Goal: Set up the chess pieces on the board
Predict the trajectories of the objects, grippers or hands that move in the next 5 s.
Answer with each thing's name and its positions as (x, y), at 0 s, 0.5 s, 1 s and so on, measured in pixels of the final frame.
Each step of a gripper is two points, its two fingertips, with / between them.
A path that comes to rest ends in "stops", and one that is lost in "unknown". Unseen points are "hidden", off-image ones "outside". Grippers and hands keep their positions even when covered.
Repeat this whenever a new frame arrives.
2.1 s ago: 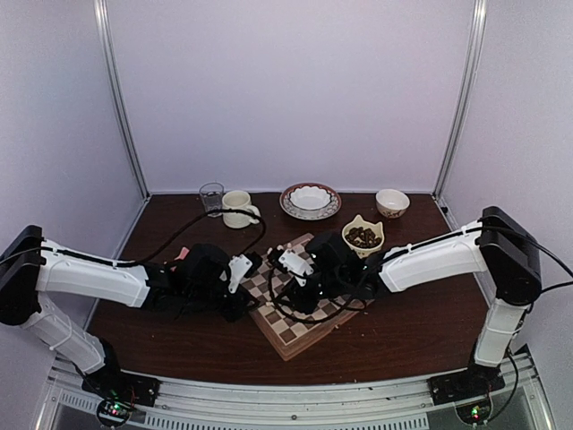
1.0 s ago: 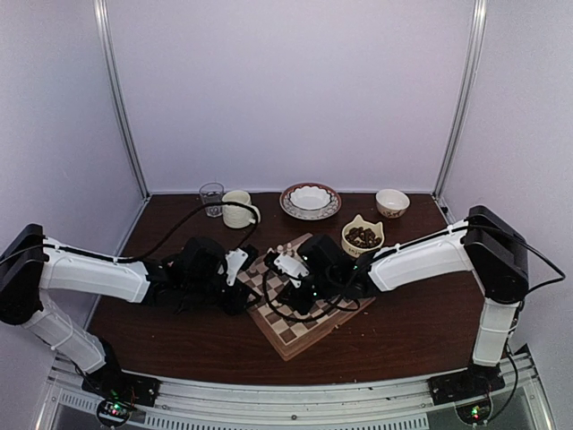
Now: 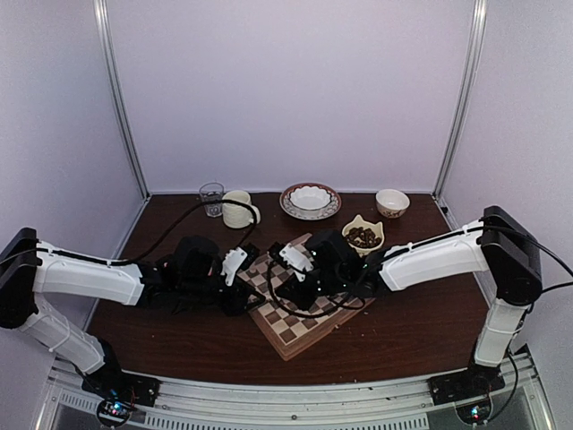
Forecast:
white chess pawn: (269, 299) (269, 299) (269, 300) (274, 296) (295, 279) hidden (303, 260) (303, 260) (303, 264) hidden hidden
robot's left gripper: (255, 292)/(264, 300) (258, 295)/(264, 300) (260, 297)/(265, 302) (262, 300)/(264, 301) (256, 295)/(258, 297) (255, 296)/(257, 297) (255, 296)/(257, 297) (255, 296)/(257, 297) (254, 297)/(256, 299) (245, 286)/(247, 288) (230, 278)/(232, 279)
robot's right gripper: (277, 293)/(279, 291) (273, 294)/(275, 292) (272, 295)/(273, 293) (272, 294)/(274, 292) (299, 271)/(301, 269) (307, 247)/(309, 246) (305, 248)/(308, 247) (305, 250)/(307, 249) (306, 251)/(308, 250) (288, 256)/(291, 254) (280, 263)/(282, 261)

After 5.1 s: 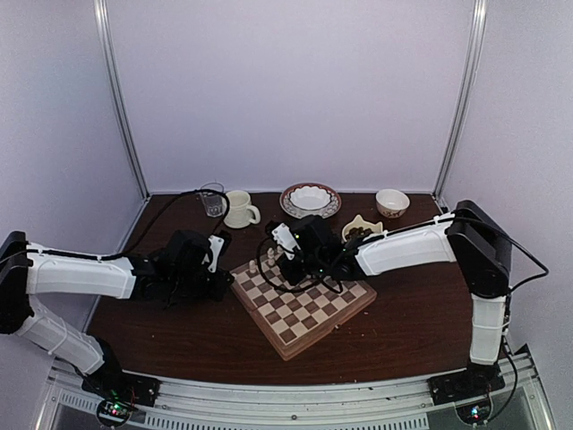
robot's left gripper: (229, 278)/(232, 279) (229, 279)/(231, 280) (228, 278)/(231, 279) (228, 278)/(231, 279) (228, 278)/(231, 279) (229, 278)/(231, 279) (241, 290)/(243, 291) (260, 303)/(262, 304) (265, 307)/(266, 308) stops
robot's right gripper: (279, 263)/(281, 261) (276, 267)/(278, 265) (276, 267)/(278, 265) (276, 265)/(278, 263) (274, 267)/(280, 262) (275, 268)/(282, 261) (278, 261)/(286, 253) (271, 310)/(277, 295) (270, 314)/(275, 298) (267, 312)/(272, 299) (264, 314)/(269, 299)

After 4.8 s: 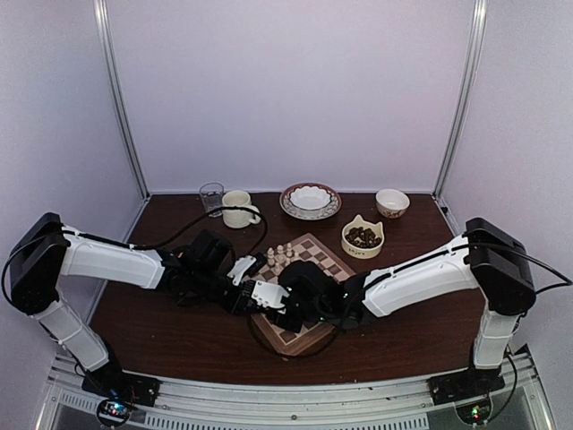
robot's left gripper: (262, 309)/(264, 310) (264, 305)/(266, 306) (263, 305)/(265, 306) (263, 303)/(264, 304) (262, 303)/(264, 303) (267, 301)/(269, 302) (269, 302)/(270, 303) (269, 304)/(270, 305) (267, 301)/(271, 304) (254, 295)/(262, 300) (231, 259)/(240, 264)
robot's right gripper: (265, 313)/(269, 299) (263, 315)/(268, 300) (263, 311)/(266, 299) (262, 310)/(268, 294) (259, 309)/(266, 290) (268, 314)/(274, 296) (269, 311)/(274, 296) (269, 308)/(274, 296) (271, 305)/(273, 300) (270, 301)/(273, 296) (282, 285)/(286, 280)

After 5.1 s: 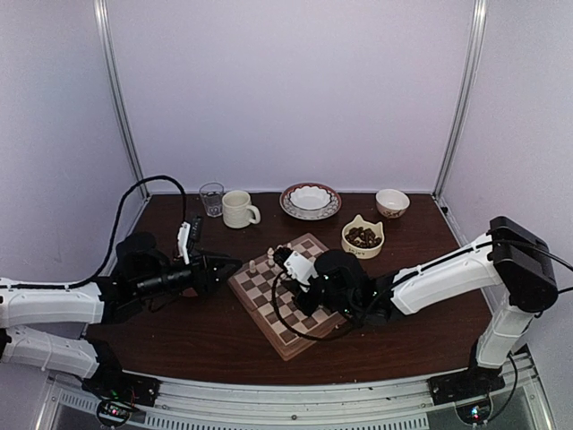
white chess pawn: (282, 280) (277, 283) (274, 283) (274, 288) hidden hidden (273, 291) (279, 303) hidden (278, 304) (279, 305)
robot's left gripper: (231, 258)/(241, 263) (251, 278)/(257, 283) (264, 278)/(268, 283) (270, 277)/(272, 282) (275, 281)/(277, 285) (277, 283)/(279, 284) (274, 283)/(275, 284) (281, 295)/(283, 297) (285, 298)/(291, 303) (274, 277)/(289, 290) (225, 257)/(243, 262)
robot's right gripper: (283, 284)/(286, 279) (280, 285)/(284, 281) (274, 291)/(277, 287) (271, 295)/(274, 290) (270, 296)/(273, 291) (270, 295)/(272, 290) (266, 300)/(278, 283) (295, 272)/(314, 258) (305, 266)/(326, 254) (303, 276)/(318, 265) (281, 295)/(291, 285)

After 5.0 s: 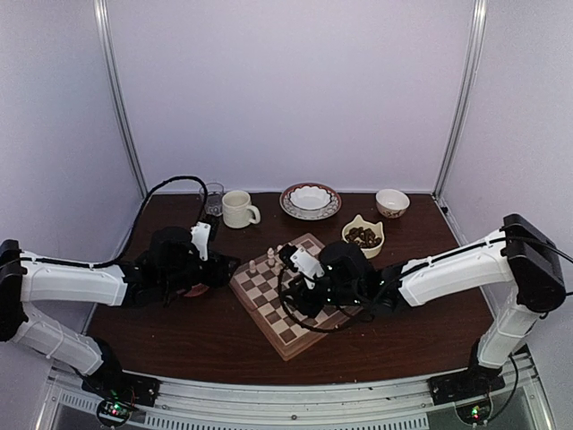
white chess pawn: (279, 305) (278, 305) (280, 303) (286, 300) (297, 280) hidden hidden (303, 255) stops
robot's left gripper: (222, 257)/(240, 262) (208, 261)/(228, 265) (206, 260)/(226, 264) (205, 261)/(225, 265) (202, 262)/(222, 265) (200, 262)/(220, 265) stops
robot's right gripper: (280, 296)/(290, 286) (277, 306)/(284, 298) (278, 307)/(283, 302) (284, 303)/(286, 301) (311, 265)/(314, 263) (308, 250)/(311, 249) (304, 251)/(307, 249) stops

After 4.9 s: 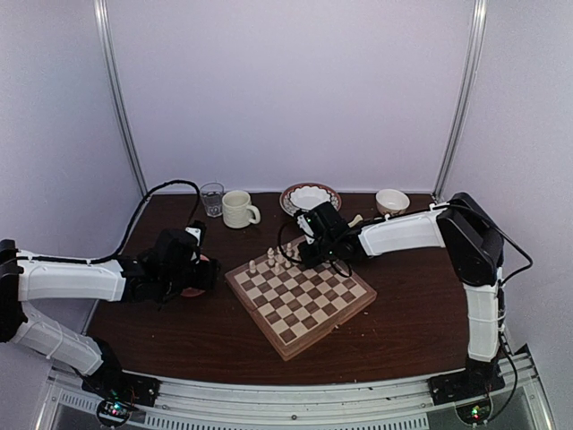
robot's left gripper: (197, 263)/(220, 267) (188, 264)/(209, 266) (184, 268)/(196, 268) (192, 272)/(201, 272) (193, 275)/(202, 275) (190, 270)/(195, 270) (195, 273)/(201, 273) (193, 271)/(202, 272) (192, 274)/(200, 275) (196, 271)/(201, 272) (190, 270)/(193, 270)
robot's right gripper: (303, 253)/(310, 250) (304, 250)/(314, 245) (304, 242)/(315, 237) (302, 243)/(312, 237) stops

